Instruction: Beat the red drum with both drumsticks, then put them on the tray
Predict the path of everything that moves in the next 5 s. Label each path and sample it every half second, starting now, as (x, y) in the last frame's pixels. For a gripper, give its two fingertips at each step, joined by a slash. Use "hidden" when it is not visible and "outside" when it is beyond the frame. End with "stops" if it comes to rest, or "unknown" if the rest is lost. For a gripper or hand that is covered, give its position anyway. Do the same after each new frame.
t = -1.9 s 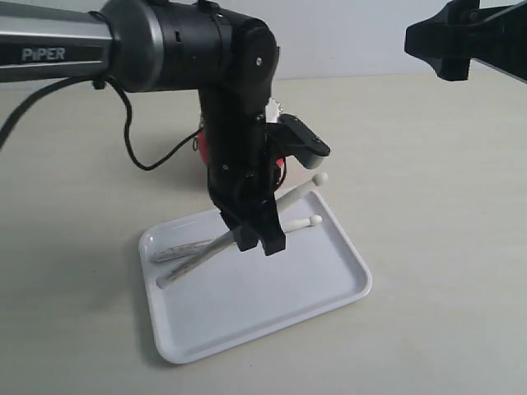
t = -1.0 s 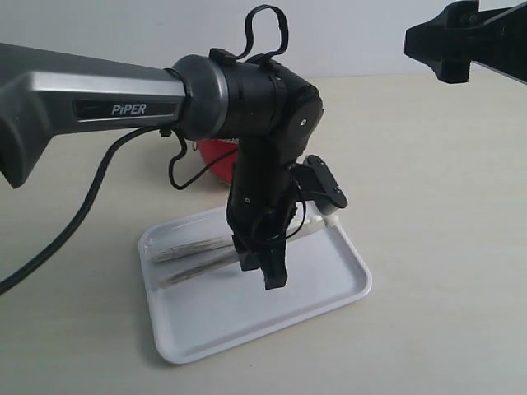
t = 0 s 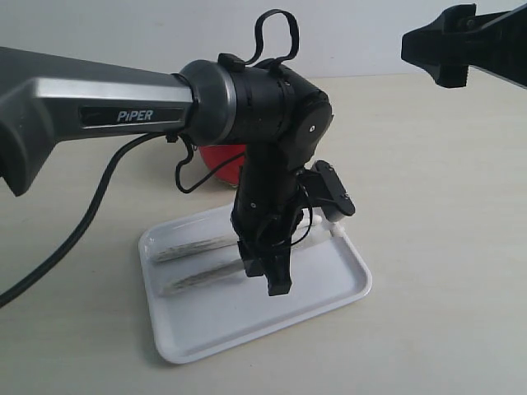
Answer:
white wooden drumstick: (252, 261) (249, 252) stops
robot's left gripper: (251, 261)/(256, 279) (243, 243)/(252, 283) (252, 219)/(253, 223) (298, 176)/(298, 177) (232, 131)/(232, 131) (168, 93)/(168, 93) (171, 166)/(171, 166) (146, 163)/(146, 163) outside outside outside
robot's right gripper: (401, 47)/(487, 41) (400, 48)/(486, 42) (398, 52)/(483, 45) (392, 76)/(474, 59) (391, 80)/(472, 61) stops

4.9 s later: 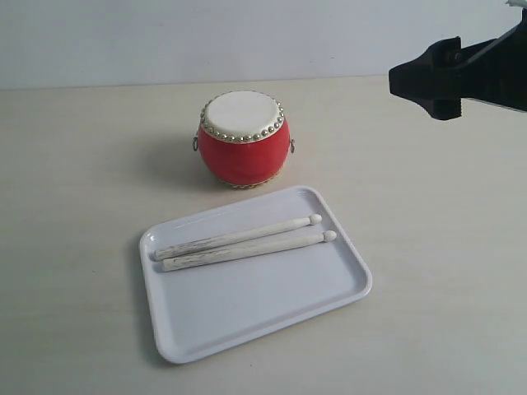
robot's right gripper: (390, 81)/(471, 64) (390, 81)/(471, 64) (390, 81)/(471, 64) (390, 80)/(472, 63) (390, 80)/(472, 63) (390, 80)/(472, 63) outside outside outside outside outside

